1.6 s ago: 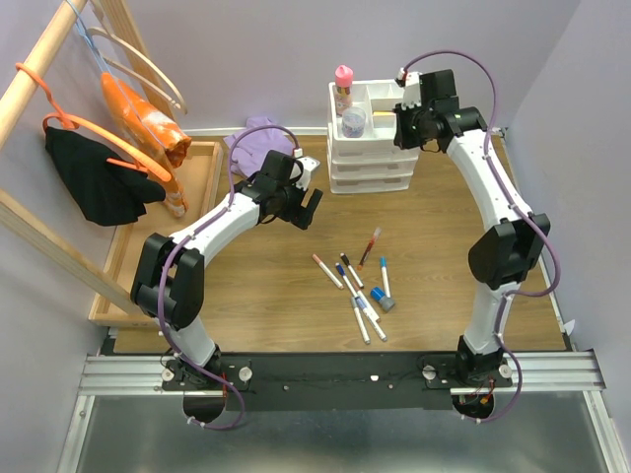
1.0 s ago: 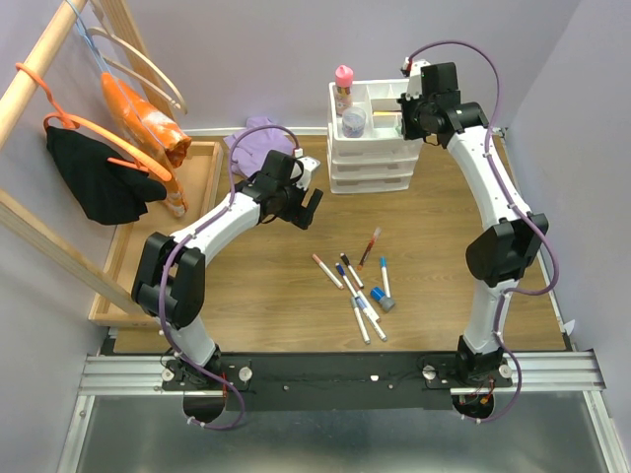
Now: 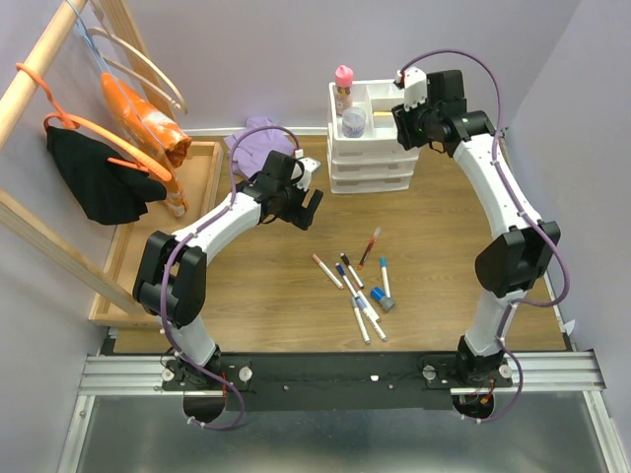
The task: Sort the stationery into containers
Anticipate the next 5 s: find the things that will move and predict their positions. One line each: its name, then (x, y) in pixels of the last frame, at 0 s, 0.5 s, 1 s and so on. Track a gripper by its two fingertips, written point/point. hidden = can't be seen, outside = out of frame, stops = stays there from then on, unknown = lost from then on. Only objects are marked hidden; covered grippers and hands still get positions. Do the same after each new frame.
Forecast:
robot's right gripper: (398, 139)/(409, 133) (398, 137)/(408, 127) (397, 134)/(405, 125) (398, 134)/(407, 125) (396, 134)/(404, 126) (398, 136)/(404, 129) (401, 128)/(404, 125) (398, 114)/(400, 112) (394, 111)/(397, 109) (394, 118)/(398, 115) (390, 115)/(404, 106)

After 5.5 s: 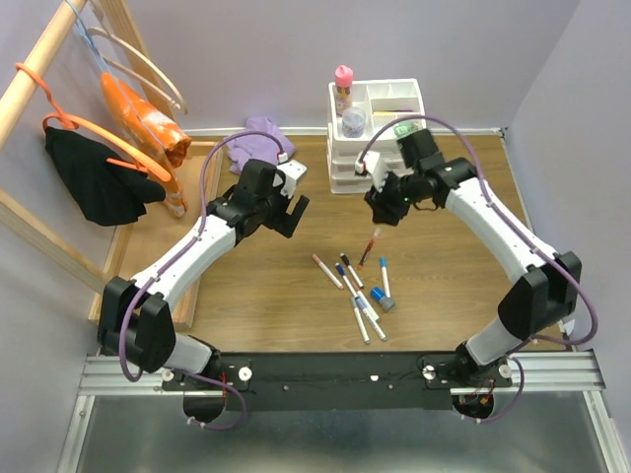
blue and grey glue stick: (383, 299) (383, 299) (383, 299) (383, 299) (380, 293) (369, 264) (364, 221) (382, 122) (384, 107) (382, 114) (381, 122)
robot's left gripper: (271, 206)/(297, 223) (264, 223)/(290, 240) (262, 221)/(289, 238) (262, 222)/(289, 239) (262, 222)/(289, 239) (262, 222)/(289, 239) (265, 212)/(291, 230) (269, 192)/(295, 210) stops
robot's right gripper: (374, 220)/(379, 207) (370, 281)/(379, 270) (367, 291)/(378, 278) (369, 295)/(379, 282) (371, 295)/(378, 285) (370, 287)/(372, 284) (348, 209)/(351, 205) (384, 94)/(389, 91) (387, 89)/(392, 87) (384, 96)/(389, 94) (378, 107)/(383, 105)

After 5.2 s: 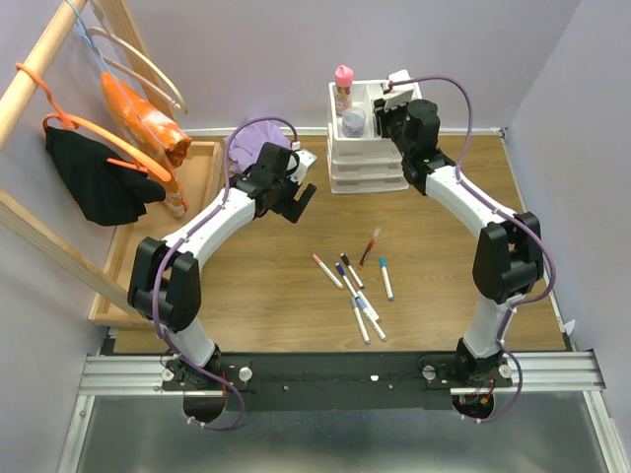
white marker with light blue cap: (386, 279) (386, 279) (386, 279) (386, 279) (386, 279) (386, 279) (386, 278) (377, 244) (375, 162) (380, 80) (381, 74)
robot's left gripper: (272, 195)/(298, 212) (273, 193)/(299, 210) (265, 200)/(292, 218) (262, 218)/(288, 235) (261, 219)/(288, 235) (261, 219)/(288, 236) (261, 219)/(288, 236) (253, 217)/(281, 232) (258, 204)/(285, 219) stops
robot's right gripper: (376, 109)/(385, 105) (374, 103)/(387, 98) (385, 144)/(397, 138) (382, 259)/(391, 257) (378, 263)/(386, 261) (379, 265)/(387, 263) (380, 268)/(383, 267) (371, 231)/(371, 231) (378, 80)/(378, 80) (379, 56)/(379, 56) (382, 59)/(382, 59)

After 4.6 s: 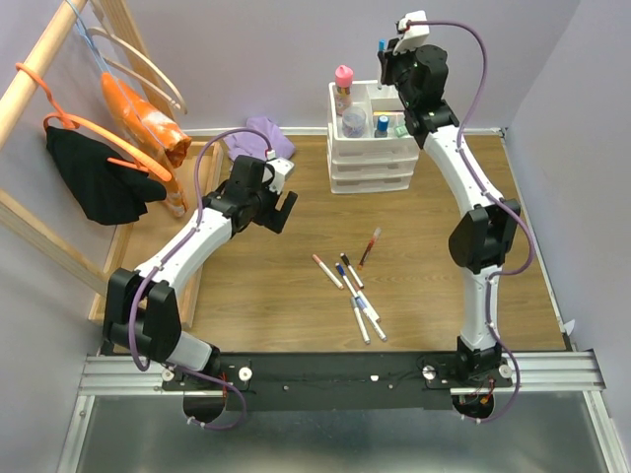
white marker with light blue cap: (381, 64) (381, 77) (385, 84) stops
white marker with peach cap: (327, 271) (327, 271) (327, 271) (327, 271) (327, 271) (327, 271) (327, 271) (327, 270) (336, 216) (381, 72) (385, 60)
robot's left gripper: (256, 205)/(284, 220) (258, 202)/(285, 217) (258, 202)/(285, 217) (256, 208)/(283, 223) (252, 212)/(280, 227) (249, 219)/(277, 233) (244, 218)/(273, 232) (239, 219)/(268, 232) (220, 209)/(250, 214) (235, 195)/(264, 204) (252, 200)/(278, 214)
robot's right gripper: (382, 52)/(382, 52) (381, 62)/(381, 62) (375, 71)/(388, 68) (373, 169)/(383, 168) (350, 246)/(354, 246) (334, 260)/(341, 258) (313, 259)/(323, 253) (315, 265)/(322, 260) (315, 229)/(315, 229) (381, 57)/(381, 57) (384, 51)/(384, 51)

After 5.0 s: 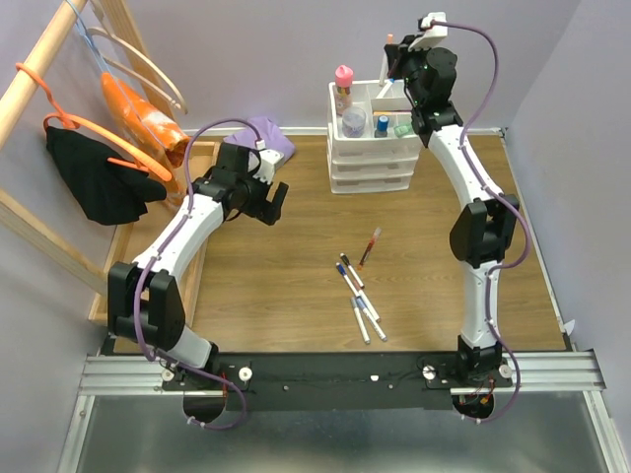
white marker with peach cap: (385, 60) (385, 73) (384, 82) stops
white marker with lavender cap: (371, 319) (371, 319) (371, 319) (371, 319) (371, 319) (371, 319) (371, 319) (371, 319) (367, 273) (363, 191) (388, 74)
robot's left gripper: (253, 201)/(279, 216) (262, 196)/(287, 211) (265, 201)/(290, 217) (262, 210)/(289, 223) (265, 220)/(292, 234) (256, 215)/(284, 227) (253, 215)/(281, 226) (253, 215)/(281, 225) (252, 215)/(281, 225) (252, 205)/(280, 213) (254, 213)/(281, 223)
robot's right gripper: (387, 46)/(387, 46) (386, 59)/(388, 59) (386, 66)/(395, 66) (351, 221)/(358, 217) (357, 292)/(360, 289) (353, 307)/(359, 303) (356, 304)/(361, 301) (359, 306)/(364, 302) (363, 303)/(363, 303) (356, 172)/(356, 172) (392, 53)/(392, 53)

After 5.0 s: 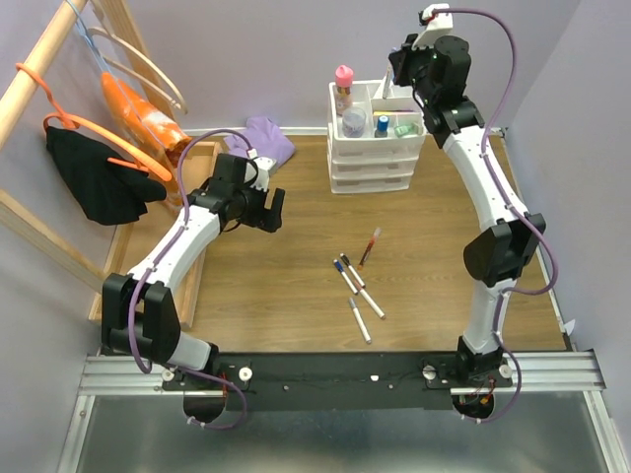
white marker with grey cap: (360, 320) (360, 320) (360, 320) (360, 320) (360, 320) (360, 320) (360, 320) (362, 320) (363, 304) (365, 155) (367, 77)
robot's left gripper: (253, 213)/(280, 223) (259, 207)/(285, 219) (263, 204)/(289, 216) (267, 204)/(292, 217) (255, 201)/(284, 214) (232, 204)/(263, 214) (230, 209)/(261, 218) (232, 210)/(263, 219) (234, 213)/(265, 222) (248, 211)/(275, 223) (263, 216)/(287, 230)
robot's right gripper: (392, 55)/(392, 55) (381, 59)/(381, 59) (382, 61)/(382, 61) (377, 73)/(389, 72) (324, 166)/(333, 160) (325, 292)/(339, 280) (341, 314)/(356, 304) (354, 306)/(363, 300) (354, 309)/(354, 309) (333, 157)/(333, 157) (369, 51)/(369, 51)

